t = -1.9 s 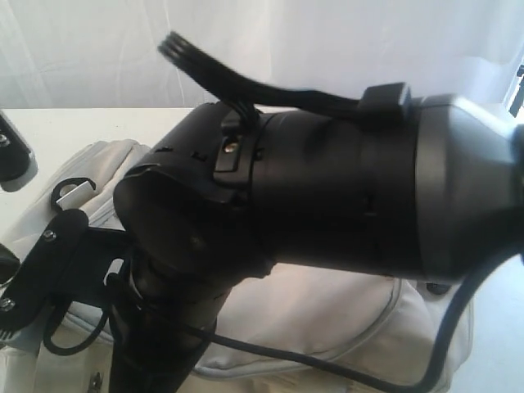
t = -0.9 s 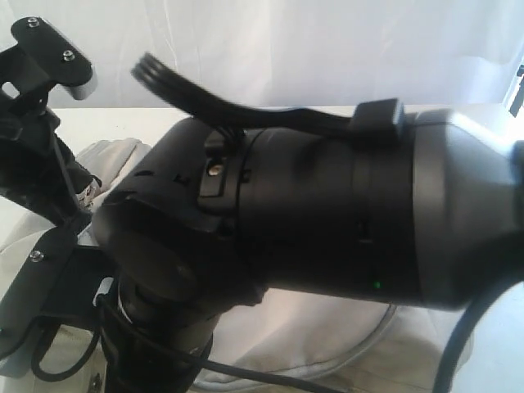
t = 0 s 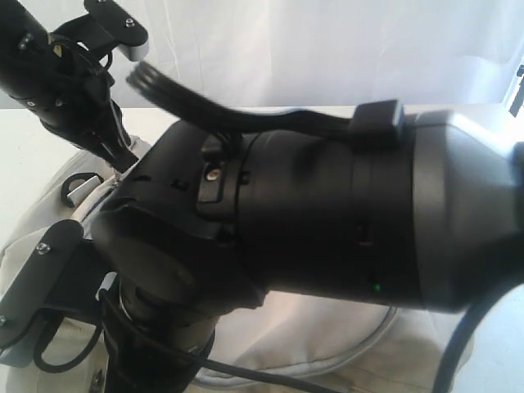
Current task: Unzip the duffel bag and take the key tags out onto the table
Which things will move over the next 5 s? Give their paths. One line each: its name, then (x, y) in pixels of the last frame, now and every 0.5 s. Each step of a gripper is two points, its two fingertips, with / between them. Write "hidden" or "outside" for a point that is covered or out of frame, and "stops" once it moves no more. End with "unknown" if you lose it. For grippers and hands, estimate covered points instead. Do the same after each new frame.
robot's left gripper: (123, 137)/(127, 140) (82, 150)/(86, 153) (65, 128)/(68, 132) (109, 129)/(113, 132) (124, 115)/(127, 118) (127, 111)/(130, 113) (118, 112)/(142, 128) (56, 48)/(96, 78) outside outside outside
robot's right gripper: (149, 376)/(151, 370) (106, 369)/(144, 303) (48, 317)/(92, 253) (67, 289)/(71, 284) (71, 300)/(74, 295) (71, 300)/(74, 295) (74, 303)/(77, 298) (64, 311)/(94, 269) (223, 308)/(275, 222) (207, 357)/(249, 260) (156, 388)/(193, 303)

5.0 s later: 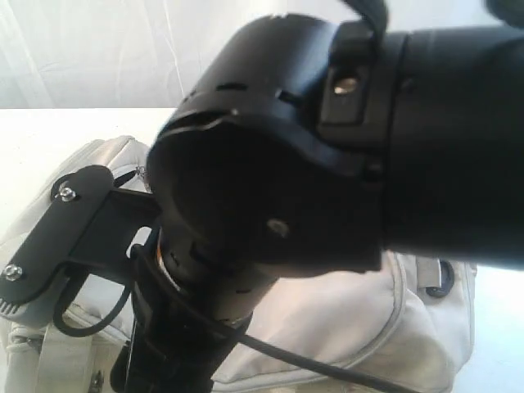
beige duffel bag: (239, 272) (239, 272) (239, 268) (239, 262) (239, 264) (239, 267) (239, 267) (239, 267) (239, 267) (239, 267) (232, 262)
robot's left gripper: outside outside outside (124, 240)/(127, 241) (195, 180)/(198, 181) (176, 196)/(179, 197) (175, 188)/(178, 188) (94, 136)/(97, 137) (11, 177)/(15, 179) (52, 138)/(81, 137) (55, 166)/(61, 164)
robot's right gripper: (156, 388)/(193, 303) (171, 358)/(186, 325) (253, 200)/(254, 199) (277, 99)/(279, 97) (267, 56)/(294, 39) (316, 171)/(318, 169) (313, 127)/(316, 125) (286, 94)/(287, 94) (289, 199)/(289, 199) (292, 203)/(292, 203) (286, 212)/(286, 212)

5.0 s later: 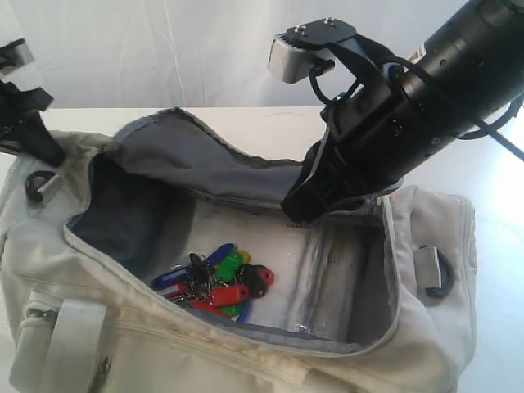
beige duffel bag: (232, 262) (139, 259) stops
ring of colourful key tags: (210, 288) (100, 252) (100, 252) (100, 252) (100, 252) (98, 254) (102, 254) (116, 251) (127, 246) (149, 201) (170, 141)
robot's left gripper: (55, 166)/(61, 164) outside outside/(6, 161) outside outside outside outside outside outside outside outside
robot's right gripper: (286, 212)/(286, 212) (286, 212)/(286, 212) (277, 211)/(277, 211) (227, 195)/(236, 190) (116, 243)/(156, 225) (92, 254)/(131, 221) (109, 273)/(125, 249) (140, 212)/(143, 209) (136, 192)/(138, 189) (127, 123)/(130, 119) (139, 43)/(143, 39)

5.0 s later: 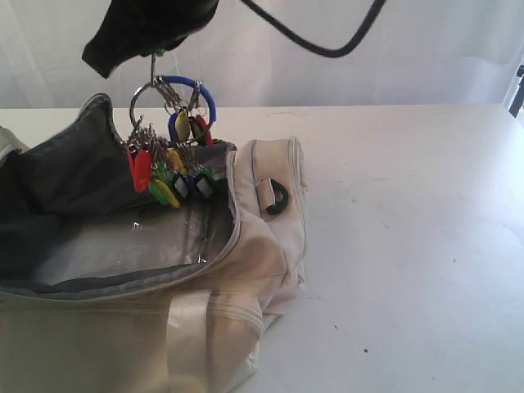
ring of colourful key tags: (170, 141) (228, 85) (236, 98) (326, 130) (351, 202) (345, 257) (347, 274) stops
robot's right gripper: (139, 43)/(143, 39) outside outside outside (345, 138)/(348, 136) (339, 203)/(342, 201) (339, 236)/(343, 234) (332, 208)/(371, 191) (408, 136)/(442, 122) (490, 136)/(490, 136) (493, 130)/(493, 130)

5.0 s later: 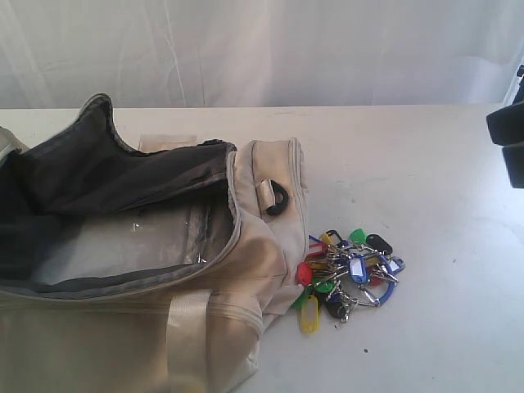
robot's right gripper: (493, 130)/(493, 130) (493, 130)/(493, 130) (493, 130)/(493, 130) (493, 130)/(493, 130) (493, 130)/(493, 130) (493, 130)/(493, 130) (493, 130)/(493, 130) (493, 130)/(493, 130) outside outside outside

